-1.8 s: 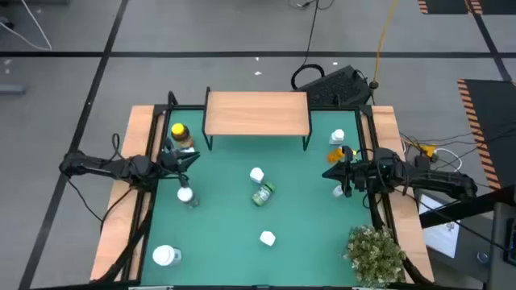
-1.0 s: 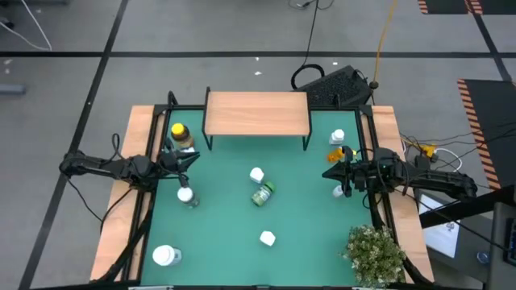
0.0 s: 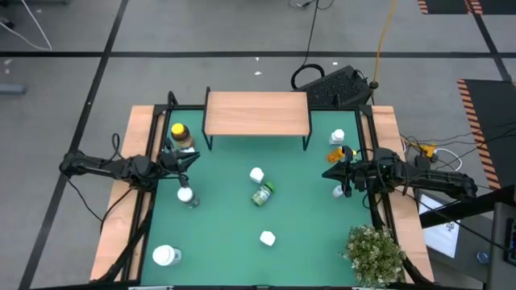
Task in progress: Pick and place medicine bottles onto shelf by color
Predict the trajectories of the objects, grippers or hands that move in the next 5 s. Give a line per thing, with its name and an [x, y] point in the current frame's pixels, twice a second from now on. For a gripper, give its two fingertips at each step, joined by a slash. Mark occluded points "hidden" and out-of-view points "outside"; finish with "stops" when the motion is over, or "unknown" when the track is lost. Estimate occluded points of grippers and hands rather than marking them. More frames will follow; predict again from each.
robot's left gripper: [200, 153]/[201, 155] [200, 153]/[201, 155] [200, 153]/[201, 155] [199, 151]/[200, 153] [193, 140]/[194, 142] [200, 151]/[201, 153] [198, 145]/[199, 147] [199, 148]/[200, 149] [207, 164]/[207, 166] [210, 164]/[211, 166] [213, 165]/[214, 167]
robot's right gripper: [322, 178]/[322, 178] [321, 175]/[321, 175] [322, 173]/[322, 173] [326, 164]/[326, 164] [341, 129]/[341, 129] [338, 129]/[338, 128] [331, 130]/[340, 123] [323, 136]/[332, 128] [326, 123]/[337, 114] [333, 132]/[342, 122] [333, 132]/[340, 121]

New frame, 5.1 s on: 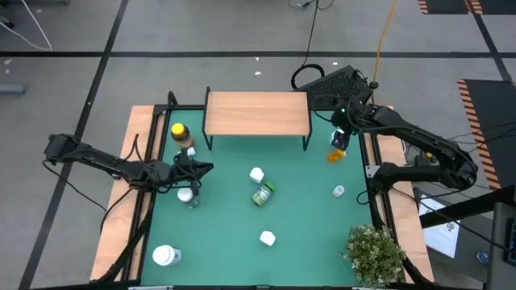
white square medicine bottle: [337, 137] [337, 137] [336, 138] [336, 138] [338, 135] [337, 111] [317, 94] [299, 89] stops
robot's right gripper: [335, 132]/[342, 121] [335, 136]/[342, 124] [334, 139]/[339, 125] [333, 140]/[338, 127] [337, 136]/[341, 128] [342, 115]/[346, 107] [321, 82]/[326, 74] [301, 92]/[304, 83] [300, 95]/[303, 87] [298, 97]/[302, 87] [303, 89]/[310, 76]

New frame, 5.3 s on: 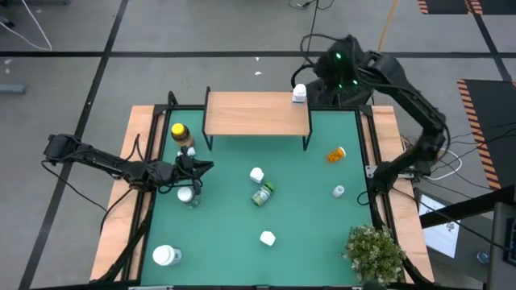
robot's left gripper: [214, 163]/[214, 165] [217, 165]/[217, 167] [234, 172]/[234, 174] [241, 177]/[243, 187] [246, 183]/[247, 196] [254, 190]/[254, 205] [257, 191]/[260, 208] [257, 187]/[263, 200] [258, 190]/[265, 204] stops
robot's right gripper: [310, 91]/[317, 77] [312, 131]/[317, 117] [306, 164]/[309, 151] [301, 187]/[302, 175] [293, 193]/[294, 180] [276, 195]/[275, 180] [271, 194]/[272, 177] [271, 190]/[272, 174] [274, 189]/[275, 173] [274, 184]/[276, 168] [277, 179]/[280, 163]

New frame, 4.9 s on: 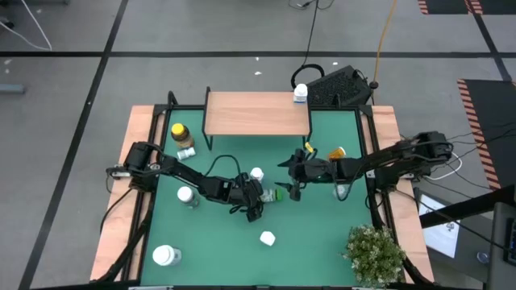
clear bottle with green cap: [270, 196] [270, 191] [270, 186] [269, 182] [270, 181] [269, 182] [276, 162] [289, 128] [296, 103] stops
robot's left gripper: [260, 192]/[264, 202] [266, 191]/[270, 202] [260, 176]/[267, 188] [262, 174]/[269, 186] [263, 174]/[269, 186] [263, 174]/[270, 188] [256, 175]/[264, 193] [256, 173]/[264, 190] [253, 176]/[262, 192] stops
robot's right gripper: [275, 182]/[277, 166] [292, 172]/[295, 156] [296, 181]/[295, 164] [282, 188]/[280, 171] [278, 189]/[277, 174] [277, 186]/[276, 175] [284, 180]/[284, 168] [289, 130]/[291, 119] [294, 104]/[296, 93] [296, 105]/[299, 95] [297, 106]/[299, 96]

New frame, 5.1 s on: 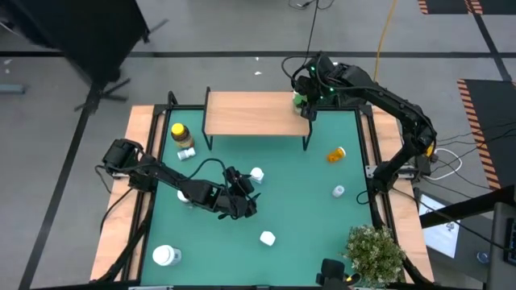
white square medicine bottle: [256, 176] [256, 176] [256, 176] [256, 176] [258, 174] [259, 173] [262, 175] [266, 178] [269, 179] [270, 178] [272, 172]
robot's left gripper: [252, 176]/[260, 192] [252, 176]/[260, 192] [252, 175]/[260, 192] [246, 168]/[253, 185] [254, 160]/[255, 178] [260, 163]/[259, 180] [258, 174]/[257, 182] [264, 172]/[265, 180] [270, 174]/[270, 183] stops
robot's right gripper: [297, 106]/[299, 96] [297, 103]/[301, 90] [299, 108]/[301, 93] [296, 146]/[298, 132] [298, 170]/[298, 156] [290, 179]/[290, 165] [286, 180]/[285, 166] [276, 183]/[276, 168] [268, 186]/[268, 171] [268, 183]/[268, 174] [272, 177]/[271, 168]

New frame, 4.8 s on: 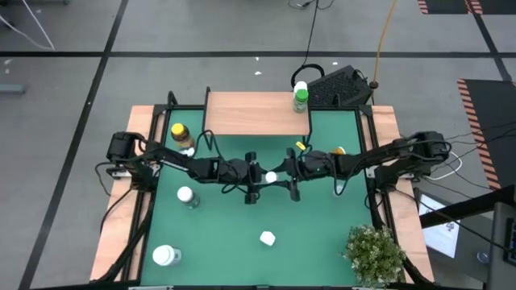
white square medicine bottle: [270, 178] [278, 158] [295, 125] [298, 120] [299, 118] [300, 119] [298, 120] [294, 117] stops
robot's left gripper: [271, 174]/[271, 184] [265, 168]/[267, 186] [263, 167]/[267, 185] [263, 169]/[266, 186] [262, 169]/[265, 187] [260, 169]/[264, 186] [259, 170]/[263, 187] [259, 169]/[264, 186] [263, 164]/[267, 181] [269, 160]/[273, 178] [271, 159]/[275, 178]
robot's right gripper: [270, 183]/[269, 173] [278, 158]/[278, 148] [296, 121]/[298, 112] [297, 119]/[298, 111] [299, 117]/[301, 107] [299, 117]/[300, 107] [300, 126]/[299, 113] [299, 121]/[301, 110] [293, 128]/[297, 116] [295, 139]/[297, 127] [294, 125]/[294, 112]

